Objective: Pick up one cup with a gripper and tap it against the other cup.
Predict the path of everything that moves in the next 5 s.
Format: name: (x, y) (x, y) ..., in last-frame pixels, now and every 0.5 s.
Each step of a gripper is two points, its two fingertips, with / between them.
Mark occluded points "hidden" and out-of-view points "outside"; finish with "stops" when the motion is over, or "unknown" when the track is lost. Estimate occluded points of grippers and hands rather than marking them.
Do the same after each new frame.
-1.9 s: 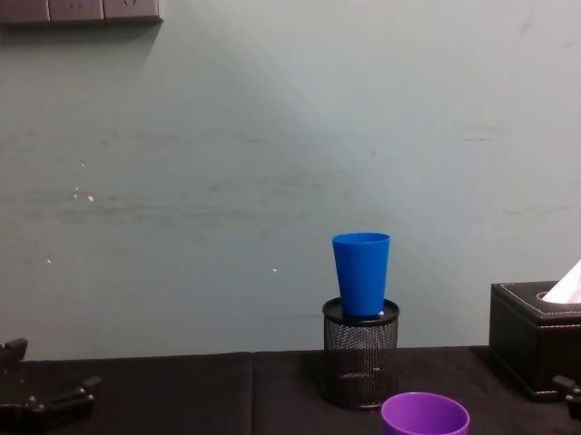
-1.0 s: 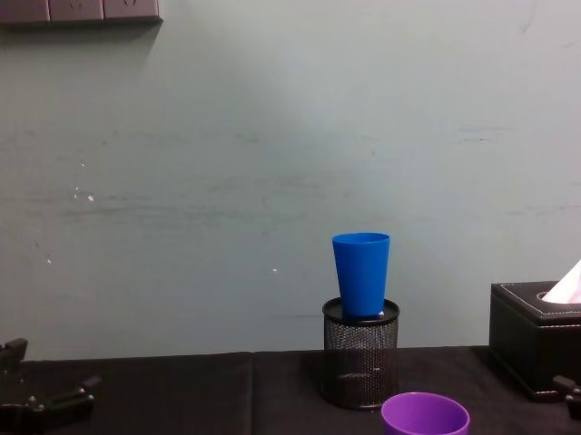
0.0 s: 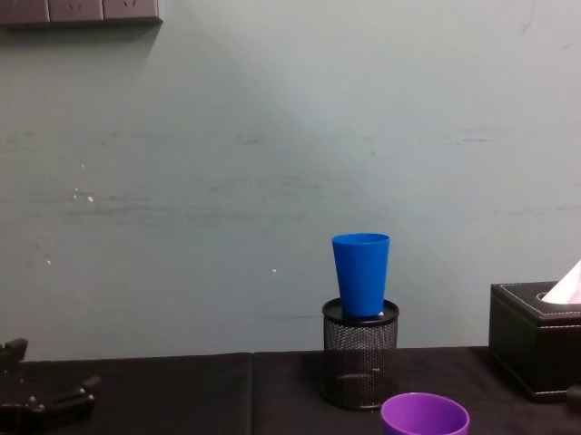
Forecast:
purple plastic cup: (424, 433) (424, 433) (423, 433) (423, 433) (423, 433) (423, 433) (423, 433) (423, 433) (416, 392) (407, 329) (407, 300)
right gripper: (549, 433)/(570, 396) (463, 433)/(497, 427) (425, 433)/(465, 421) (407, 433)/(450, 411) (389, 433)/(435, 401) (389, 433)/(431, 404) (389, 433)/(429, 405) (389, 433)/(428, 405) (386, 379)/(423, 349) (378, 308)/(414, 283) (378, 275)/(413, 254)

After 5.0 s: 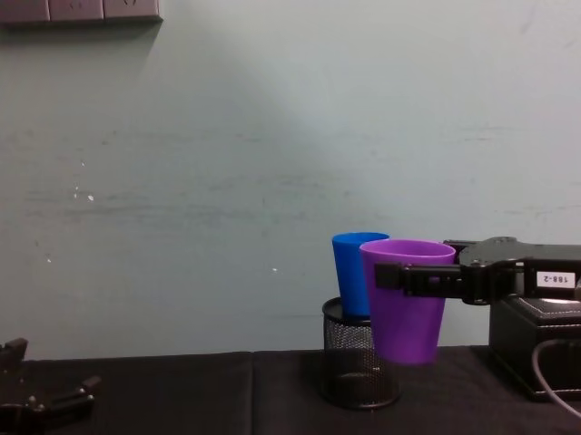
purple plastic cup: (407, 300) (409, 303) (409, 302) (409, 302) (409, 302) (409, 302) (409, 302) (409, 302) (409, 302) (409, 302) (393, 304)
right gripper: (378, 275)/(413, 254) (379, 280)/(414, 256) (379, 280)/(414, 256) (379, 279)/(415, 256) (379, 279)/(415, 256) (379, 279)/(415, 256) (379, 279)/(415, 256) (379, 279)/(415, 256) (379, 279)/(415, 256) (379, 279)/(415, 256) (365, 283)/(399, 260)

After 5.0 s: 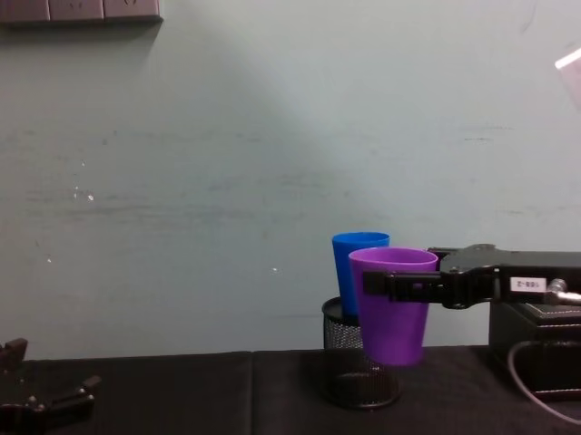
purple plastic cup: (393, 304) (384, 299) (378, 290) (376, 282) (376, 277) (376, 271) stops
right gripper: (365, 283)/(399, 260) (357, 281)/(390, 260) (352, 272)/(385, 254) (347, 264)/(380, 248) (346, 258)/(378, 243) (345, 253)/(377, 238) stops

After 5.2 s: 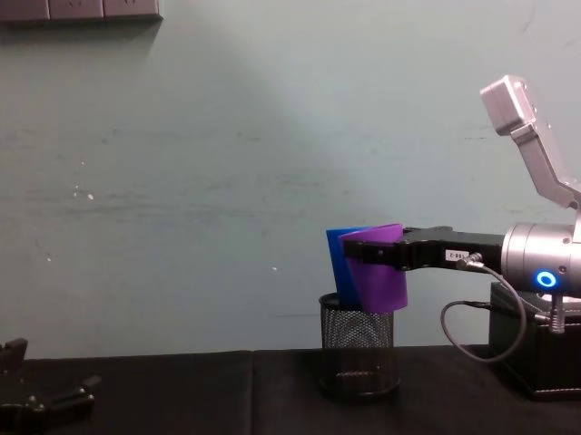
purple plastic cup: (376, 268) (376, 268) (375, 269) (375, 269) (376, 276) (387, 281) (401, 286) (422, 360) (424, 419) (421, 428) (424, 430)
right gripper: (345, 249)/(377, 236) (345, 249)/(377, 236) (345, 249)/(377, 236) (345, 249)/(377, 236) (346, 254)/(380, 240) (356, 255)/(392, 242) (370, 255)/(408, 244) (389, 328)/(428, 310) (392, 406)/(430, 379) (390, 425)/(428, 394) (390, 426)/(430, 392)

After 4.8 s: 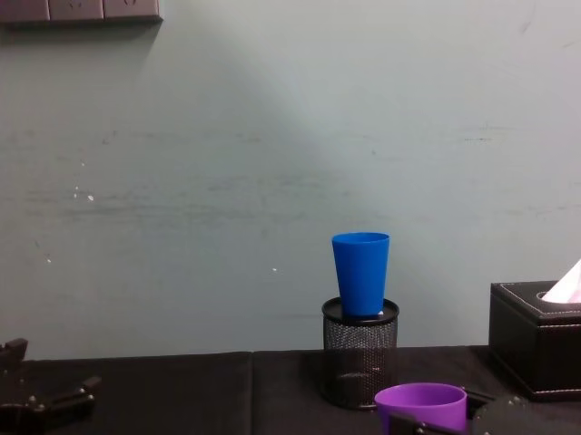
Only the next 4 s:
right gripper: (392, 425)/(429, 393) (388, 428)/(430, 389) (388, 428)/(430, 389) (398, 363)/(441, 331) (451, 354)/(499, 328) (504, 344)/(558, 325) (525, 340)/(579, 324) stops

